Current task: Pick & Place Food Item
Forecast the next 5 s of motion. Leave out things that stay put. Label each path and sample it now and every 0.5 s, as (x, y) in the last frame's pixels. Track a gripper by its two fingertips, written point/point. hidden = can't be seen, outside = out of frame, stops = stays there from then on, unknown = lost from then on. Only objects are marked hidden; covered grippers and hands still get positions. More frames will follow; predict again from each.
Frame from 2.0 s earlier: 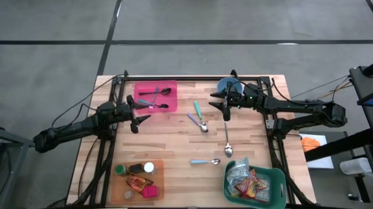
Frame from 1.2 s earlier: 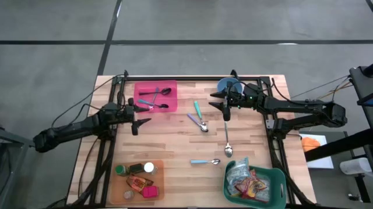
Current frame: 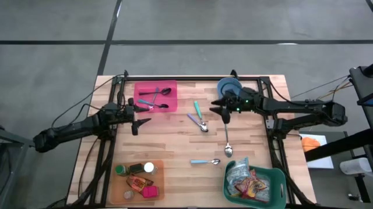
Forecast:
purple-handled spoon: (198, 123) (198, 123) (198, 123) (198, 123) (198, 123) (198, 123) (198, 123) (197, 124) (196, 126) (194, 129) (194, 129)
robot's right gripper: (209, 108)/(211, 103) (208, 120)/(211, 116) (206, 132)/(210, 129) (207, 136)/(207, 128) (206, 139)/(206, 131) (206, 137)/(206, 130) (205, 136)/(205, 129) (205, 133)/(205, 131) (205, 132)/(205, 132) (202, 136)/(202, 136) (203, 137)/(203, 137)

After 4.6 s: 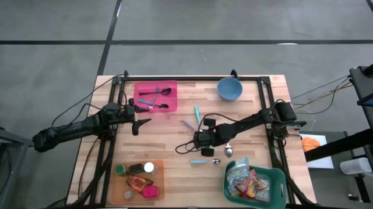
robot's right gripper: (202, 136)/(202, 136) (203, 137)/(203, 137) (202, 137)/(202, 137) (201, 141)/(201, 137) (201, 141)/(201, 137) (198, 140)/(199, 136) (194, 129)/(196, 127) (196, 130)/(199, 128) (195, 131)/(200, 127) (195, 130)/(201, 126) (197, 128)/(202, 125)

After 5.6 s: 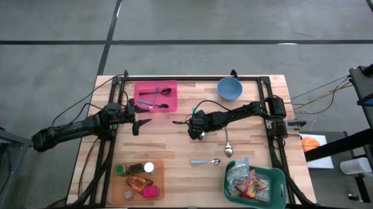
green-handled spoon: (198, 121) (197, 121) (197, 121) (189, 111) (172, 94) (161, 89) (159, 91) (160, 95) (160, 98) stops
robot's right gripper: (198, 128)/(203, 125) (200, 126)/(201, 126) (200, 126)/(201, 126) (195, 119)/(196, 119) (176, 99)/(176, 98) (163, 93)/(163, 93) (161, 96)/(161, 96) (165, 101)/(166, 100) (165, 101)/(167, 99) (164, 103)/(166, 100) (180, 122)/(182, 118)

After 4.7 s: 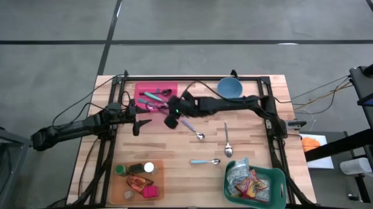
purple-handled spoon: (193, 129) (193, 129) (193, 129) (193, 129) (193, 129) (193, 129) (193, 129) (194, 129) (190, 122) (177, 107) (167, 95)
robot's right gripper: (169, 109)/(171, 106) (188, 128)/(190, 125) (192, 131)/(195, 128) (195, 134)/(197, 131) (195, 134)/(197, 131) (195, 134)/(197, 132) (197, 132)/(197, 132) (196, 131)/(197, 131) (194, 128)/(194, 128) (181, 110)/(181, 110) (168, 95)/(169, 95)

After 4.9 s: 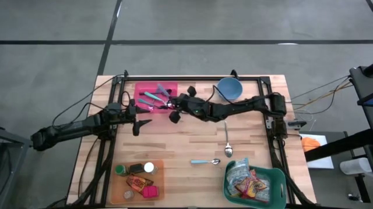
purple-handled spoon: (168, 96) (161, 93) (161, 95) (163, 97) stops
robot's right gripper: (170, 98)/(170, 98) (162, 94)/(162, 94) (164, 98)/(164, 98) (164, 99)/(166, 97) (164, 102)/(167, 99) (175, 114)/(178, 110) (189, 134)/(191, 129) (200, 154)/(200, 149) (205, 161)/(206, 156) stops

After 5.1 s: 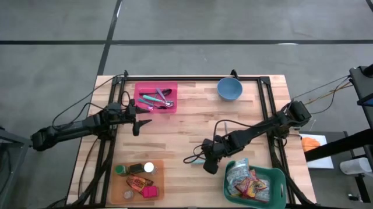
light-blue-handled spoon: (205, 161) (205, 161) (205, 161) (205, 161) hidden hidden hidden hidden (205, 161) (204, 159) (197, 149)
robot's right gripper: (206, 161)/(208, 157) (204, 152)/(206, 147) (201, 153)/(203, 148) (205, 159)/(207, 151) (209, 167)/(211, 159) (210, 166)/(211, 159) (211, 165)/(211, 160) (210, 163)/(211, 158) (210, 161)/(210, 160) (210, 160)/(210, 160) (205, 151)/(205, 151)

